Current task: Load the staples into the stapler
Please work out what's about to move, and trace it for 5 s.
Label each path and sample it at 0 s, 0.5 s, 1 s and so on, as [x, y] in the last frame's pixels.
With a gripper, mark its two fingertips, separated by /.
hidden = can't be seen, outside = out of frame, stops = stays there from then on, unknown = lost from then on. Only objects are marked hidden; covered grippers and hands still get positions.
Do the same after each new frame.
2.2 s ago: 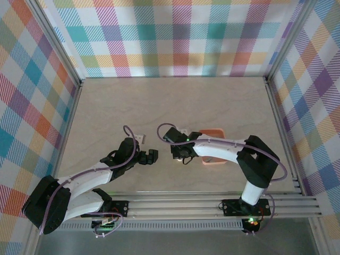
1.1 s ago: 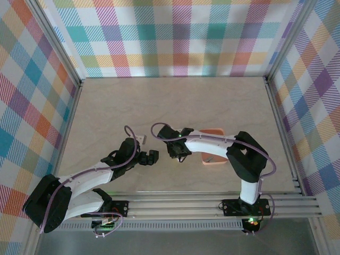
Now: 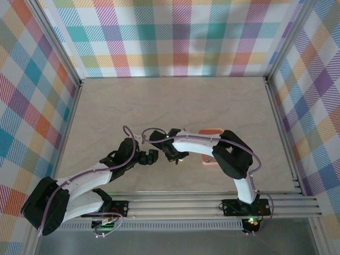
robot's right gripper: [178, 154]/[180, 154] [178, 153]/[180, 152] [180, 153]/[183, 152] [184, 154]/[188, 153] [180, 153]/[183, 153] [181, 152]/[182, 152] [182, 151]/[182, 151] [179, 152]/[182, 152] [180, 154]/[182, 153] [181, 153]/[182, 152] [181, 155]/[185, 154]

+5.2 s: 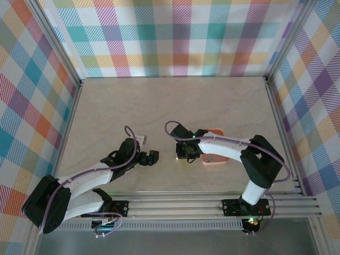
pink and white stapler: [181, 150] [181, 150] [180, 150] [179, 149] [178, 149] [175, 147] [172, 144] [169, 143] [172, 151] stops
robot's left gripper: [140, 150]/[156, 153] [160, 150]/[172, 154] [172, 153]/[183, 156] [175, 154]/[182, 156] [172, 153]/[175, 154] [173, 151]/[175, 151] [173, 148]/[175, 148] [143, 142]/[156, 138] [127, 146]/[142, 141] [128, 147]/[143, 142] [130, 148]/[145, 144]
robot's right gripper: [181, 154]/[186, 154] [189, 146]/[194, 147] [198, 148]/[204, 149] [202, 150]/[207, 152] [199, 148]/[208, 150] [183, 137]/[193, 140] [176, 135]/[180, 136] [169, 135]/[173, 135] [170, 144]/[173, 143] [167, 144]/[176, 142] [182, 153]/[189, 151]

